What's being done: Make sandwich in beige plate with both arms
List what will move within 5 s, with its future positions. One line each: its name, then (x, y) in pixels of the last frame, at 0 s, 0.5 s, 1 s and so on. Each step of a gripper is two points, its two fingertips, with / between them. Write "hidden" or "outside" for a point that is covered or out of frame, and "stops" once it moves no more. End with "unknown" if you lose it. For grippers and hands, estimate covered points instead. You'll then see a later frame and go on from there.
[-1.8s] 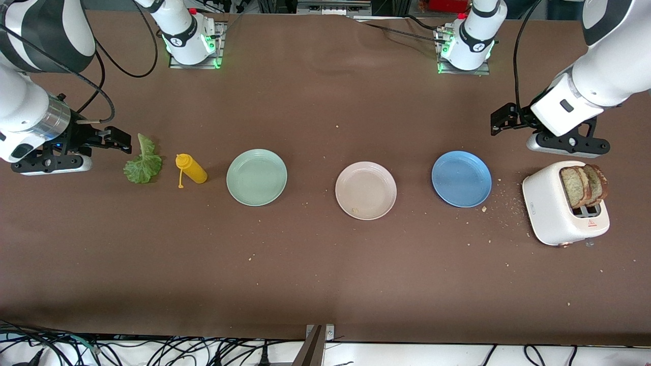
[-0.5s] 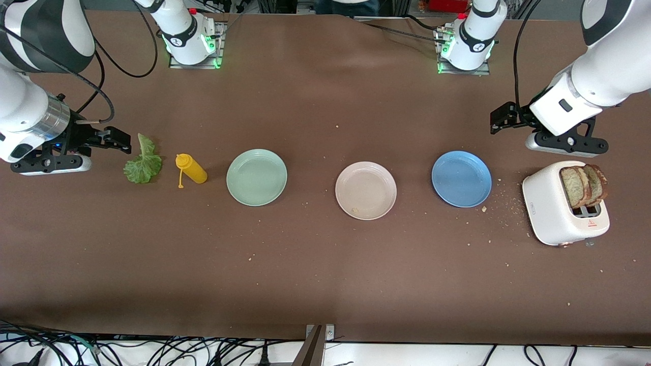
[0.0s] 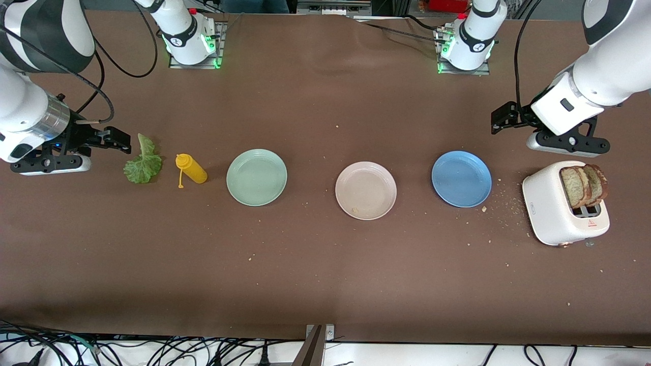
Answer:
robot's left gripper: (494, 130)/(532, 135) (494, 130)/(532, 135) (494, 130)/(532, 135) (494, 130)/(532, 135) (492, 129)/(530, 135) (491, 129)/(529, 135) (492, 129)/(531, 135) (507, 133)/(548, 137) (502, 126)/(542, 131) (519, 150)/(558, 152) (558, 179)/(597, 177)

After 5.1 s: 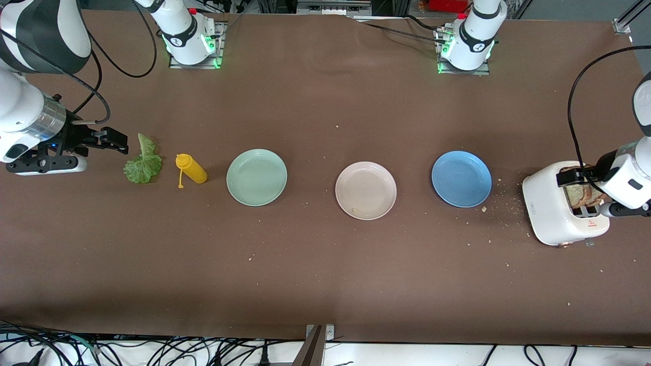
bread slice: (575, 188) (575, 188) (575, 188) (575, 188) (576, 186) (580, 181) (542, 171) (466, 172) (406, 178) (374, 184) (364, 185)
robot's left gripper: (560, 183)/(599, 180) (568, 194)/(603, 190) (562, 194)/(596, 191) (561, 190)/(586, 187) (576, 184)/(580, 183) (590, 173)/(594, 172) (563, 163)/(567, 164) (470, 163)/(473, 163) (416, 179)/(417, 179) (384, 185)/(385, 186) (376, 186)/(377, 187)

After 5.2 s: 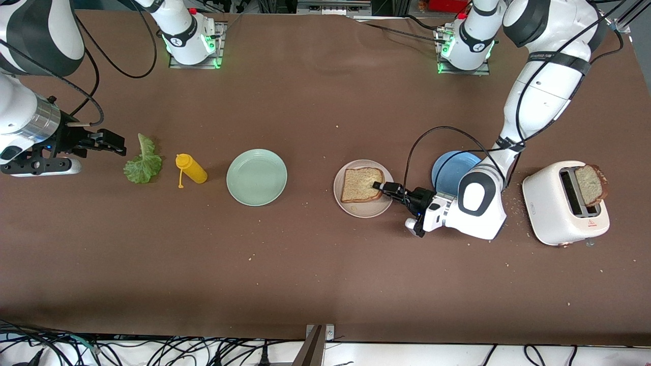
robot's left gripper: (374, 184)/(376, 187) (371, 183)/(380, 195) (383, 181)/(398, 199) (407, 175)/(434, 192) (476, 186)/(512, 200) (527, 192)/(566, 199) (528, 181)/(567, 181) (527, 178)/(566, 179) (514, 166)/(553, 170) (518, 157)/(557, 162) (529, 149)/(569, 154)
robot's right gripper: (87, 154)/(123, 153) (90, 155)/(126, 152) (90, 155)/(126, 152) (93, 159)/(129, 152) (95, 164)/(122, 141) (131, 175)/(139, 146) (158, 179)/(160, 151) (168, 176)/(169, 148) (178, 180)/(179, 154) (188, 178)/(188, 152) (196, 175)/(196, 153)

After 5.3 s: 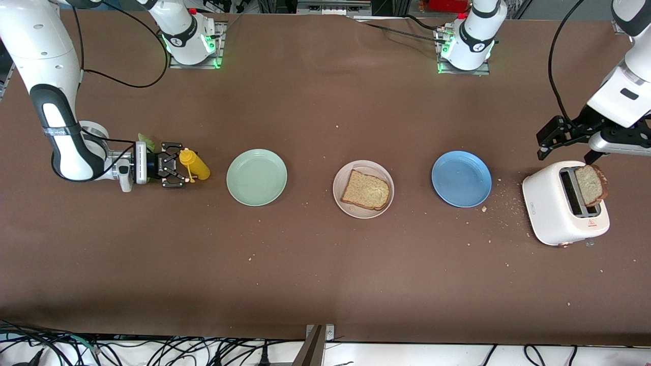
yellow mustard bottle: (194, 165) (198, 171) (213, 180) (235, 190) (262, 197) (290, 193) (301, 182) (306, 180) (309, 178) (286, 191) (254, 199)
robot's left gripper: (540, 157)/(583, 161) (528, 154)/(571, 157) (523, 143)/(565, 150) (521, 139)/(561, 147) stops
robot's right gripper: (198, 175)/(198, 153) (205, 174)/(205, 164) (211, 186)/(210, 181) (233, 192)/(232, 189) (263, 197)/(264, 194) (283, 192)/(284, 189) (298, 185)/(298, 183) (303, 184)/(303, 183) (304, 183)/(304, 181) (289, 194)/(289, 192) (240, 202)/(241, 199)

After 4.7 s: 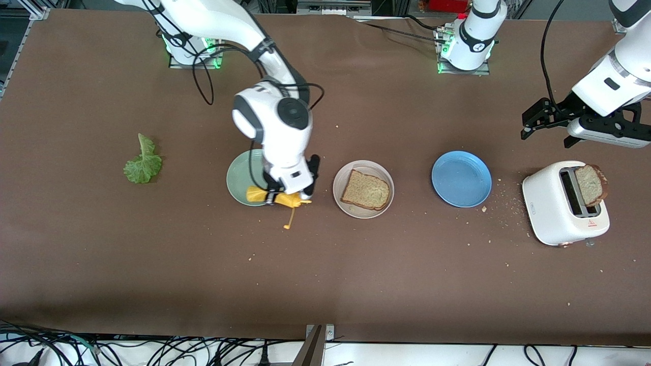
yellow mustard bottle: (276, 197) (236, 200) (198, 180) (191, 157) (192, 151) (195, 155) (195, 160) stops
robot's right gripper: (269, 200)/(270, 198) (222, 199)/(223, 196) (200, 178)/(199, 175) (199, 157)/(198, 155) (198, 150)/(198, 148) (202, 155)/(202, 153) (202, 159)/(201, 156) (204, 166)/(199, 154) (189, 176)/(181, 152) (140, 184)/(134, 157) (66, 172)/(70, 142)

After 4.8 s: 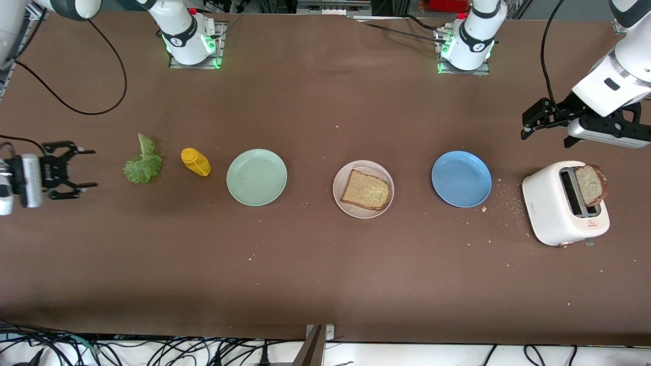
green lettuce leaf: (143, 162) (143, 162) (143, 162) (143, 162) (144, 161) (145, 161) (144, 161) (132, 166) (136, 161) (198, 139) (269, 140)
robot's right gripper: (97, 182)/(96, 152) (42, 159)/(60, 134) (59, 157)/(91, 142) (103, 162)/(130, 152) (122, 164)/(148, 156) (135, 175)/(159, 167) (146, 173)/(150, 171) (133, 180)/(135, 179) (137, 176)/(139, 175) (196, 155)/(198, 155) (257, 158)/(259, 159)

